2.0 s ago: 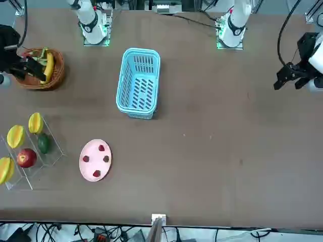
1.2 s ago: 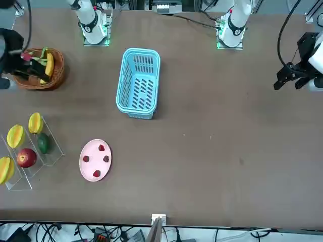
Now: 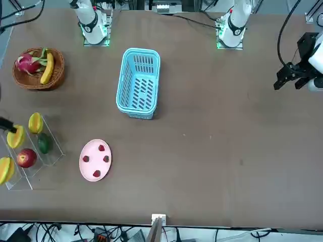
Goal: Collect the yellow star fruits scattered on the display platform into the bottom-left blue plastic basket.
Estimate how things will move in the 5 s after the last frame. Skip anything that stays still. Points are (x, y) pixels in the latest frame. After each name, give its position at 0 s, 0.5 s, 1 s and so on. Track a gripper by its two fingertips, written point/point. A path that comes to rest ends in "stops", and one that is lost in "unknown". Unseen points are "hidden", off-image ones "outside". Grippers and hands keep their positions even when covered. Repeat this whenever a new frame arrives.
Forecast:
yellow star fruit: (5, 170) (5, 170) (5, 170) (5, 170) (5, 170) (5, 170) (5, 170) (4, 172) (4, 172) (4, 169) (15, 158)
left gripper: (16, 132)/(13, 125) (3, 147)/(1, 145) outside (6, 161)/(2, 154) (7, 163)/(4, 156) (9, 166)/(6, 159) (9, 166)/(6, 159) (6, 167)/(4, 163) (5, 167)/(4, 163) (5, 164)/(4, 160) (15, 153)/(14, 149)

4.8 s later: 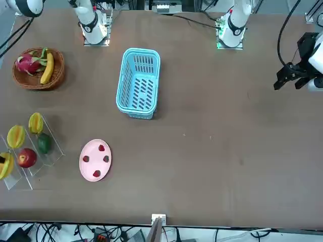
yellow star fruit: (5, 166) (25, 149) (49, 127) (83, 89) (115, 71) (132, 74) (134, 92) (136, 98) stops
left gripper: (5, 161)/(4, 157) (26, 145)/(24, 141) (50, 122)/(48, 119) (85, 86)/(82, 81) (118, 68)/(117, 63) (132, 67)/(134, 58) (125, 75)/(127, 63) (87, 87)/(87, 77) (44, 98)/(41, 89) (18, 106)/(14, 98) (16, 117)/(13, 110)

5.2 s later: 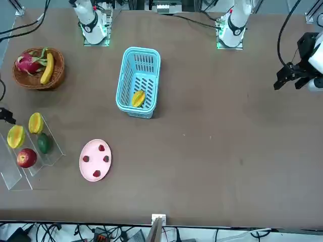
yellow star fruit: (16, 137) (16, 137) (16, 137) (16, 137) (16, 137) (16, 137) (17, 136) (30, 123) (58, 99) (85, 75) (112, 72)
left gripper: (16, 123)/(13, 115) (22, 131)/(18, 123) (22, 134)/(18, 127) (22, 135)/(18, 127) (21, 136)/(17, 129) (19, 137)/(15, 131) (17, 136)/(15, 132) (30, 124)/(28, 119) (58, 100)/(55, 95) (85, 77)/(83, 71) (113, 74)/(114, 66)

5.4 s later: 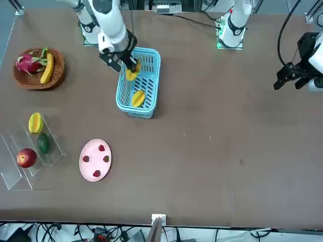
yellow star fruit: (133, 70) (135, 86) (148, 80) stops
left gripper: (134, 71)/(137, 63) (135, 77)/(138, 68) (121, 79)/(123, 70) (77, 87)/(76, 79) (33, 95)/(29, 88) (31, 103)/(28, 96) (33, 109)/(31, 102) (39, 113)/(36, 107) stops

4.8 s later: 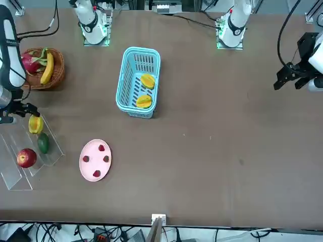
yellow star fruit: (36, 124) (36, 124) (36, 124) (36, 124) (36, 124) (36, 124) (35, 124) (35, 122) (37, 113) (53, 94) (90, 81)
left gripper: (40, 115)/(37, 108) (40, 116)/(38, 109) (40, 116)/(38, 110) (40, 117)/(37, 111) (39, 119)/(37, 113) (38, 121)/(36, 115) (37, 122)/(35, 117) (37, 121)/(35, 116) (38, 112)/(36, 108) (53, 94)/(51, 89) (91, 81)/(91, 76)

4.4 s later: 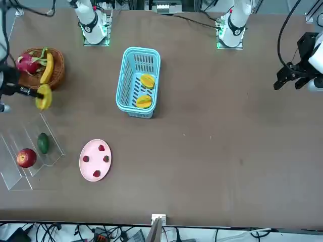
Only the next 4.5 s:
yellow star fruit: (44, 97) (81, 84) (118, 72) (134, 78) (141, 87) stops
left gripper: (43, 97)/(41, 93) (82, 84)/(81, 79) (120, 72)/(121, 66) (132, 72)/(134, 64) (126, 76)/(129, 67) (89, 81)/(88, 71) (50, 79)/(47, 69) (36, 76)/(33, 65) (36, 72)/(33, 60) (41, 69)/(37, 55)

